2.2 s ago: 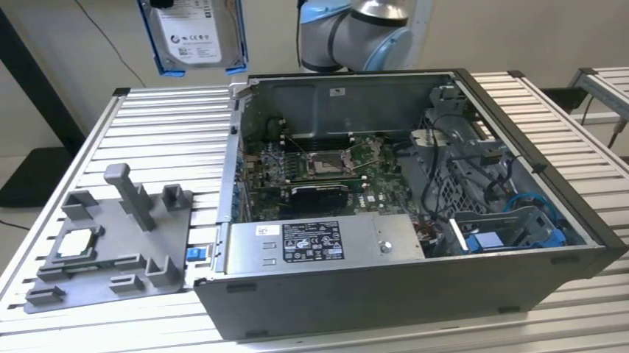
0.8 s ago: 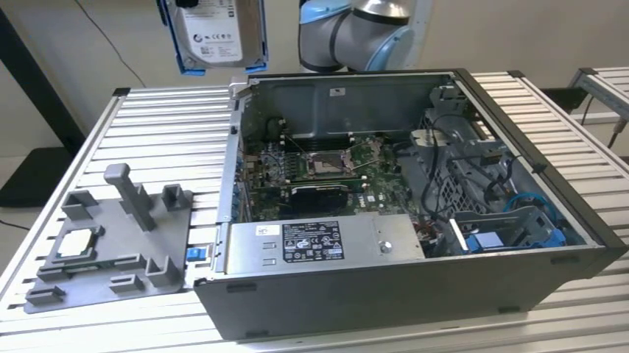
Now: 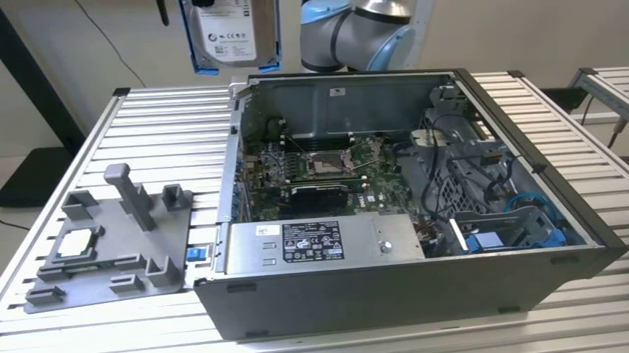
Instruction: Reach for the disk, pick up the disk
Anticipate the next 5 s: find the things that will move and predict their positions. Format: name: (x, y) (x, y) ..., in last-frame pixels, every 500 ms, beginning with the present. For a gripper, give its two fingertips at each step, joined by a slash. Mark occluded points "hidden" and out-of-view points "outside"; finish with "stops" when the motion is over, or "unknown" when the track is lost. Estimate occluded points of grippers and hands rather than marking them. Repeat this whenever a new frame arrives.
hard disk in blue caddy: (230, 18) (238, 17) (246, 17) (255, 17) (264, 16) (272, 16) (281, 15) (293, 15) (305, 14) (315, 14) (326, 13)
gripper: (203, 6)/(203, 6) (213, 6)/(213, 6) (222, 5)/(222, 5) (231, 5)/(231, 5) (240, 5)/(240, 5) (250, 4)/(250, 4) (259, 4)/(259, 4) (270, 4)/(270, 4) (281, 3)/(281, 3) (292, 3)/(292, 3) (303, 3)/(303, 3)

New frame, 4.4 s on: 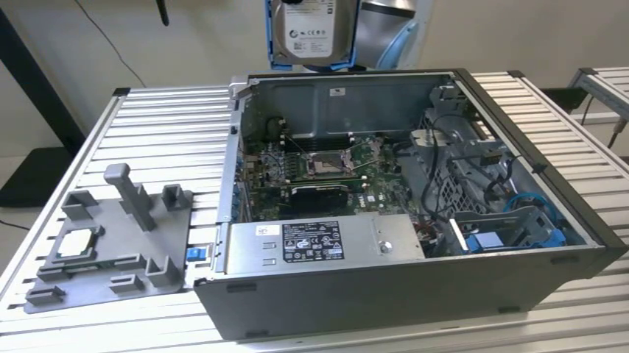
hard disk in blue caddy: (313, 14) (324, 13) (335, 13) (345, 12) (354, 12) (359, 11) (364, 11) (373, 10) (383, 10) (393, 10) (404, 9)
gripper: (290, 3)/(290, 3) (301, 3)/(301, 3) (313, 3)/(313, 3) (325, 2)/(325, 2) (333, 2)/(333, 2) (337, 2)/(337, 2) (342, 2)/(342, 2) (351, 2)/(351, 2) (362, 1)/(362, 1) (373, 1)/(373, 1) (385, 1)/(385, 1)

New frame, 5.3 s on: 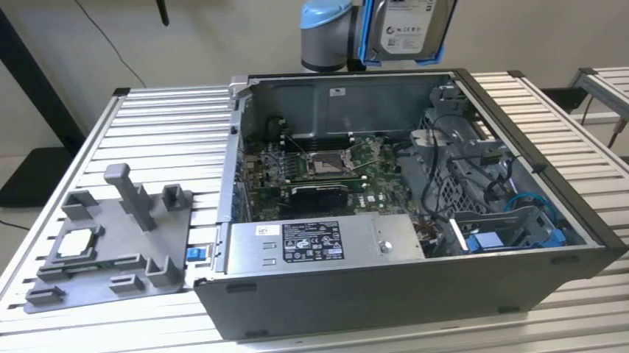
hard disk in blue caddy: (411, 9) (422, 8) (432, 7) (442, 7) (451, 6) (455, 6) (457, 6) (459, 6) stops
gripper: (392, 0)/(392, 0) (403, 0)/(403, 0) outside outside outside outside stops

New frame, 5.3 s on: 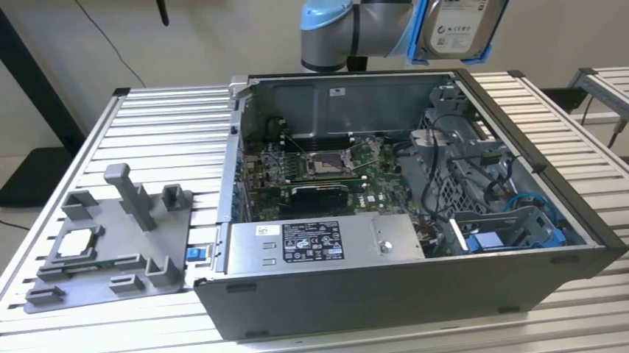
hard disk in blue caddy: (463, 7) (464, 7) (467, 9) (471, 12) (476, 15) (483, 19) (489, 23) (496, 28) (504, 33) (512, 38) (520, 43)
gripper: (444, 0)/(444, 0) (445, 0)/(445, 0) (447, 2)/(447, 2) (451, 5)/(451, 5) (456, 8)/(456, 8) (462, 12)/(462, 12) (468, 17)/(468, 17) (474, 21)/(474, 21) (481, 26)/(481, 26) (489, 32)/(489, 32) (497, 38)/(497, 38)

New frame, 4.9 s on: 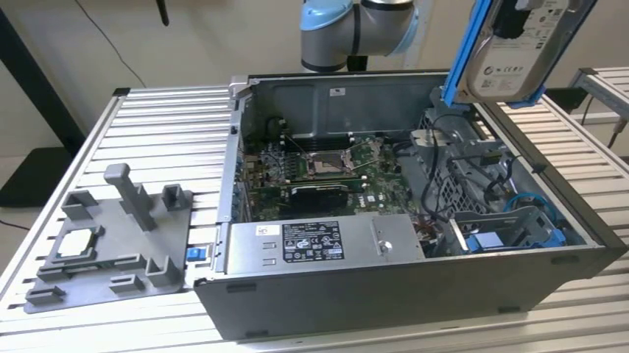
hard disk in blue caddy: (518, 42) (528, 48) (537, 54) (544, 59) (550, 64) (556, 72) (562, 85) (564, 92) (565, 99) (568, 107) (566, 114)
gripper: (495, 36)/(495, 36) (503, 42)/(503, 42) (511, 48)/(511, 48) (518, 54)/(518, 54) (524, 60)/(524, 60) (533, 71)/(533, 71) (535, 86)/(535, 86) (534, 98)/(534, 98) (535, 108)/(535, 108) (538, 117)/(538, 117) (535, 125)/(535, 125)

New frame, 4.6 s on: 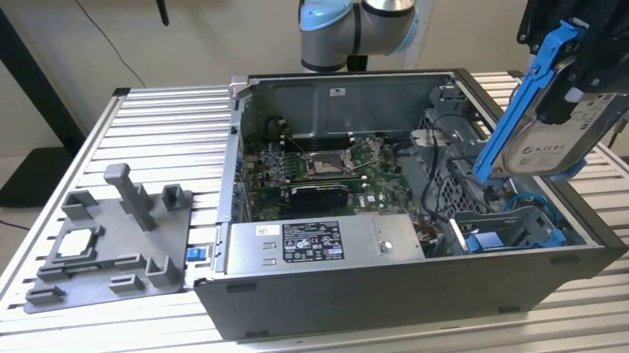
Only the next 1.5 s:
hard disk in blue caddy: (569, 109) (566, 116) (562, 122) (558, 126)
gripper: (538, 118)/(538, 118) (534, 126)/(534, 126) (529, 134)/(529, 134) (527, 138)/(527, 138)

